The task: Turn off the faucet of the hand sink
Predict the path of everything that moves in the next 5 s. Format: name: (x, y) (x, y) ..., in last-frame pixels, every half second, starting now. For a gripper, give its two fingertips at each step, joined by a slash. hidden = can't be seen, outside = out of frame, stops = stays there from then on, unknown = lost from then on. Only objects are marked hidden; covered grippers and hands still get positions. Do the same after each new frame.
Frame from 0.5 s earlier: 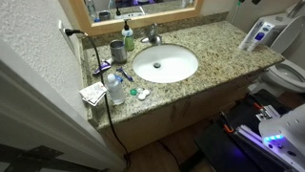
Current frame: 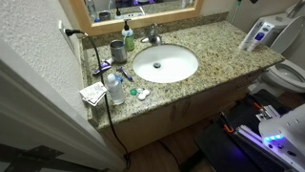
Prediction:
gripper: (251, 0)/outside outside outside (192, 12)/(179, 12) (190, 11)/(177, 11) (174, 11)/(162, 10) (172, 15)/(160, 15) (165, 24)/(153, 24) (163, 26)/(151, 26) (160, 27)/(154, 27) (157, 28)/(157, 28)

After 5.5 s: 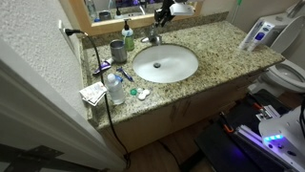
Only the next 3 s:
gripper: (162, 26)/(157, 26) (163, 21)/(152, 21) (164, 23)/(152, 22) (163, 24)/(152, 24) (157, 25)/(152, 25) (158, 29)/(154, 29) (159, 32)/(155, 32)

